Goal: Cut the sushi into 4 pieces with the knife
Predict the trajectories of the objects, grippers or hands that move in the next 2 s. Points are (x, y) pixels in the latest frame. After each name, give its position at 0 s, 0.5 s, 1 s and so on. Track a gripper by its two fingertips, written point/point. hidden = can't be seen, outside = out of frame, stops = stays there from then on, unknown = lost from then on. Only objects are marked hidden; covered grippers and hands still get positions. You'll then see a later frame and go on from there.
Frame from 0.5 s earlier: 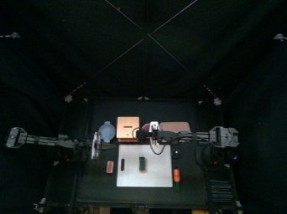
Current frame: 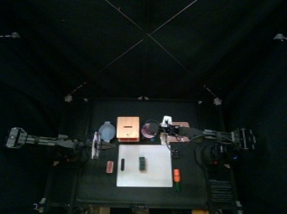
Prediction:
red plastic knife: (155, 132) (151, 136) (148, 149) (145, 151) (144, 151)
left gripper: (116, 146)/(116, 147) (117, 142)/(116, 147) (126, 143)/(126, 155) (132, 146)/(131, 156) (134, 146)/(134, 156)
right gripper: (159, 130)/(159, 133) (158, 135)/(158, 137) (155, 147)/(155, 149) (152, 149)/(152, 151) (152, 149)/(152, 151)

